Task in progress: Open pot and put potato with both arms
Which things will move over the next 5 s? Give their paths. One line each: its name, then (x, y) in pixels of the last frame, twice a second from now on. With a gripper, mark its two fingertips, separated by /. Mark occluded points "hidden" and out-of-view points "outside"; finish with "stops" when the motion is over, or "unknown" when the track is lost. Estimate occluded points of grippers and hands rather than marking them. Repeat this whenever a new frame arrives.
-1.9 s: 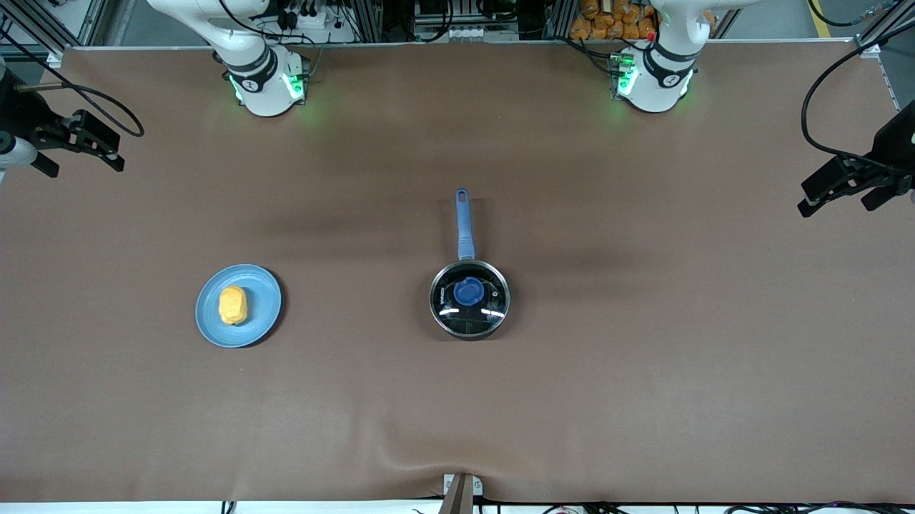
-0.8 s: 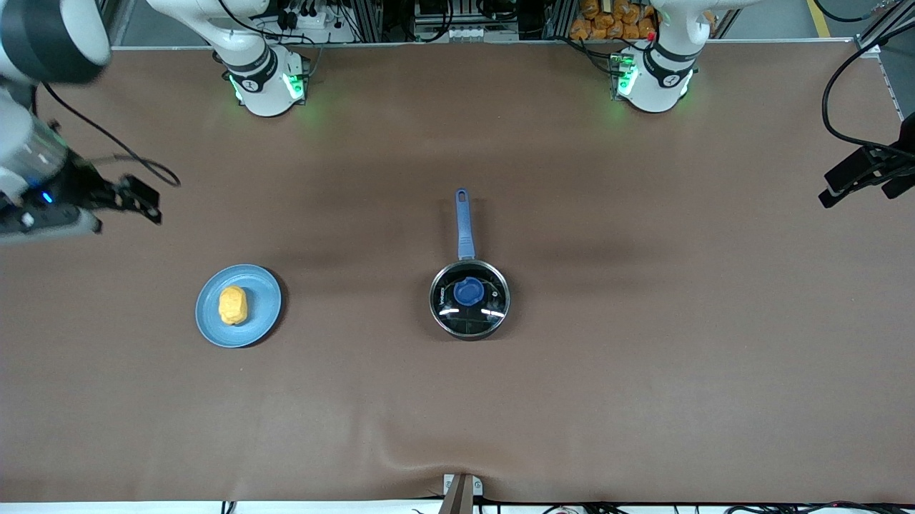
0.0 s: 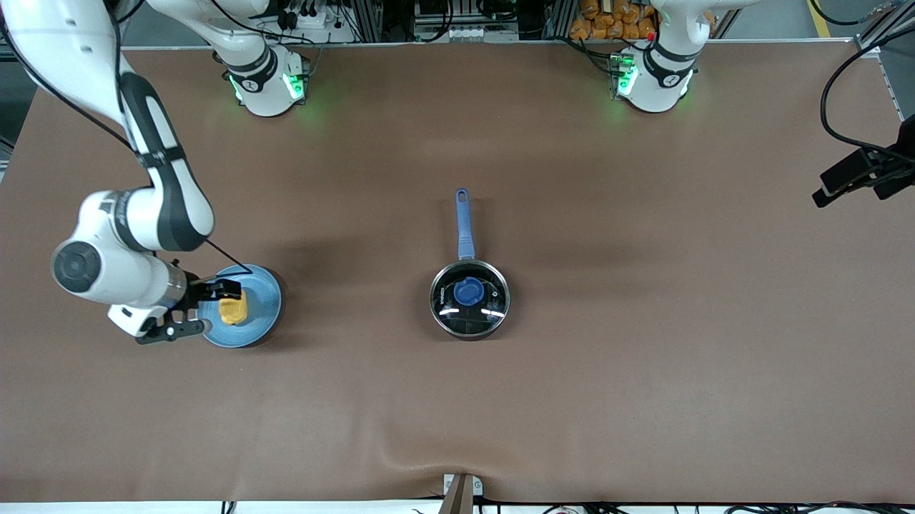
yellow potato: (233, 304) (233, 304) (239, 306) (244, 308) (253, 306) (273, 302) (301, 295) (330, 289) (353, 287) (375, 285) (386, 285)
robot's left gripper: (819, 203)/(875, 195) (739, 222)/(790, 214) (611, 231)/(659, 220) (501, 254)/(546, 241) (461, 265)/(504, 256) (446, 276)/(487, 270) (452, 297)/(493, 290) (449, 300)/(489, 292) (451, 302)/(489, 295) (455, 304)/(479, 299) (467, 310)/(486, 304)
robot's right gripper: (198, 303)/(237, 295) (216, 311)/(252, 304) (228, 311)/(251, 306) (232, 315)/(255, 309) (242, 315)/(266, 309) (260, 310)/(284, 305) (290, 302)/(313, 298) (319, 295)/(342, 293) (347, 291)/(371, 290) (367, 288)/(391, 290) (376, 291)/(399, 292)

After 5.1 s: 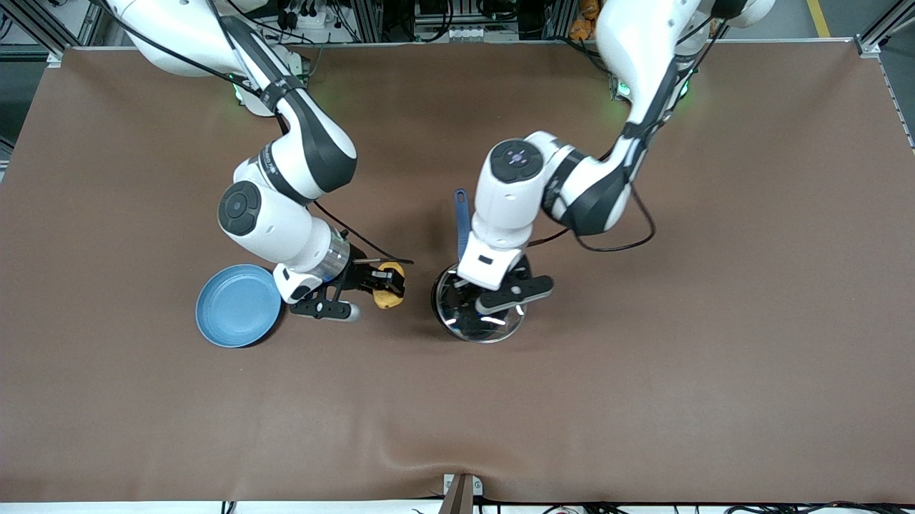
yellow potato: (387, 286) (447, 279) hidden hidden hidden hidden hidden (479, 298) stops
glass lid with blue knob: (480, 301) (564, 284) (645, 260) (679, 268) (679, 285) (670, 294) (666, 301) stops
robot's left gripper: (473, 310)/(492, 304) (548, 295)/(569, 289) (640, 266)/(660, 263) (687, 270)/(706, 267) (671, 295)/(688, 292) (662, 307)/(679, 304) (656, 311)/(681, 307) (654, 316)/(690, 310) (680, 303)/(721, 296) (733, 241)/(783, 233) (786, 189)/(845, 179)
robot's right gripper: (378, 291)/(401, 292) (437, 280)/(462, 277) (458, 306)/(483, 301) (470, 303)/(493, 297) (471, 302)/(494, 296) (456, 312)/(493, 303) (417, 301)/(461, 294) (290, 286)/(342, 287) (184, 255)/(239, 250) (92, 238)/(147, 231) (68, 221)/(123, 214)

